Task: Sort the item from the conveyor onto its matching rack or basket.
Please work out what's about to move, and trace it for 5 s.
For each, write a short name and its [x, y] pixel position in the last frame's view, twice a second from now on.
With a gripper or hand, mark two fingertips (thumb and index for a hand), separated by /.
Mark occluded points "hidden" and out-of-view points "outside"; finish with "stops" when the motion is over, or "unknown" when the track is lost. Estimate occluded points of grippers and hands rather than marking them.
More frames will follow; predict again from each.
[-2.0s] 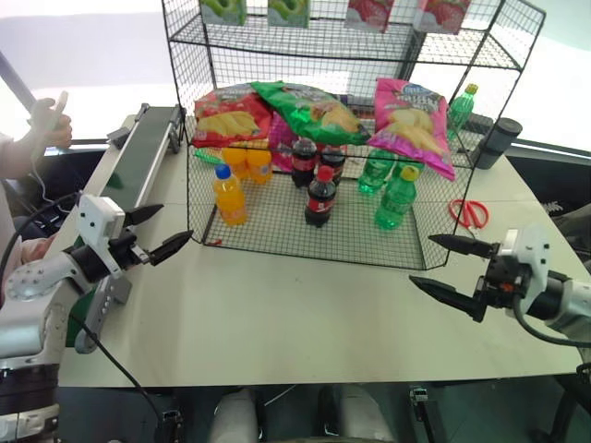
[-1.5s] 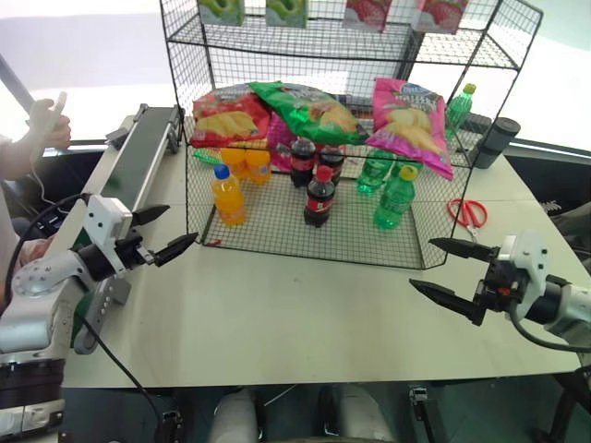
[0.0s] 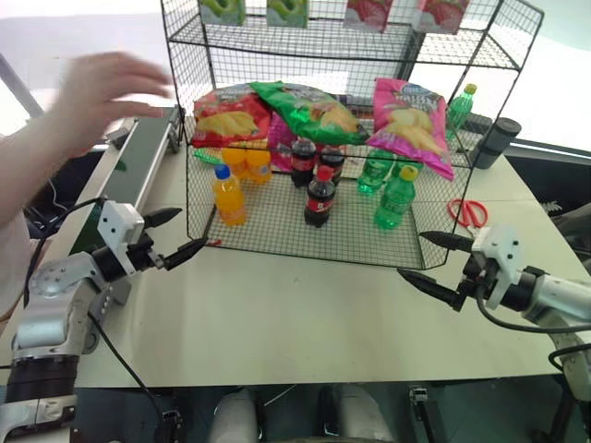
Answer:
pink chip bag: [409, 127] [409, 127] [419, 128] [340, 116] [75, 91] [129, 84] [154, 121] [146, 127] [124, 150] [115, 174] [98, 200]
left gripper: [183, 209]/[209, 238] [180, 215]/[206, 244] [186, 218]/[213, 246] [187, 216]/[216, 244] [195, 212]/[221, 241] [195, 211]/[222, 240] [187, 222]/[215, 247] [180, 227]/[206, 247] [175, 226]/[203, 249] [83, 257]/[131, 288] [35, 264]/[76, 303]
right gripper: [418, 234]/[396, 269] [417, 243]/[396, 278] [417, 247]/[396, 283] [417, 242]/[396, 278] [417, 240]/[395, 276] [411, 239]/[389, 278] [401, 243]/[382, 281] [393, 239]/[377, 278] [384, 241]/[368, 281] [304, 229]/[294, 271] [293, 225]/[287, 268]
hand on the left: outside [81, 118]/[90, 127] [85, 119]/[92, 129] outside outside outside [18, 90]/[30, 120] [27, 91]/[35, 116] [19, 87]/[41, 105] [41, 88]/[60, 108] [42, 94]/[62, 114]
hand on the right: [163, 113]/[172, 93] [384, 96]/[396, 79] [388, 105]/[399, 98] [358, 81]/[400, 18] outside [103, 72]/[117, 57] [168, 120]/[177, 128] [168, 123]/[176, 135] [20, 162]/[27, 168] [46, 237]/[57, 233] [37, 251]/[44, 252]

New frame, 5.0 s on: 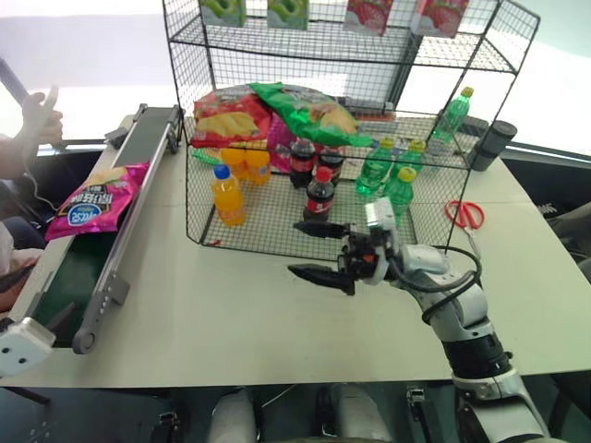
pink chip bag: [98, 200] [81, 233] [74, 232] [76, 204] [125, 201] [195, 217] [245, 215] [260, 221] [274, 232] [341, 204] [464, 115]
left gripper: [35, 264]/[76, 303] [33, 263]/[73, 298] [42, 249]/[68, 272] [53, 221]/[65, 234] [106, 184]/[108, 189] [176, 187]/[174, 192] [220, 181]/[217, 185] [230, 186]/[227, 189] [231, 201]/[225, 196] [228, 212]/[226, 209] [252, 191]/[268, 222]
right gripper: [293, 225]/[287, 268] [300, 226]/[293, 268] [305, 226]/[297, 268] [309, 225]/[301, 267] [318, 226]/[307, 266] [321, 256]/[318, 289] [308, 249]/[302, 274] [302, 255]/[297, 267] [302, 262]/[299, 267] [359, 234]/[356, 238] [464, 150]/[460, 155]
hand on the right: [37, 251]/[44, 252] [29, 250]/[38, 251] [28, 250]/[38, 252] [28, 252]/[37, 254] outside outside outside [35, 248]/[45, 248] [37, 247]/[47, 247] [40, 245]/[50, 245] [43, 244]/[54, 244]

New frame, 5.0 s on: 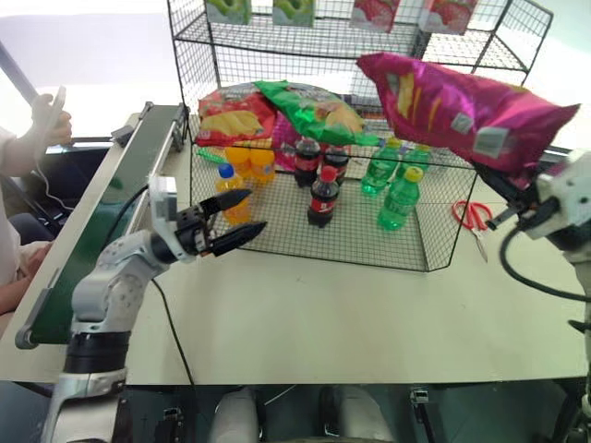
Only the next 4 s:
pink chip bag: [464, 115] [425, 131] [414, 107] [406, 117] [406, 112] [405, 107] [406, 106] [407, 113] [408, 120]
left gripper: [252, 191]/[268, 222] [272, 187]/[292, 221] [293, 186]/[315, 219] [299, 190]/[322, 223] [301, 194]/[324, 228] [302, 198]/[326, 233] [304, 201]/[327, 236] [303, 205]/[326, 240] [302, 208]/[326, 245]
right gripper: [464, 150]/[460, 155] [462, 131]/[457, 137] [451, 109]/[447, 116] [464, 88]/[430, 129] [455, 97]/[430, 129] [447, 107]/[430, 128] [433, 116]/[426, 129] [425, 128]/[409, 155] [417, 139]/[393, 180]

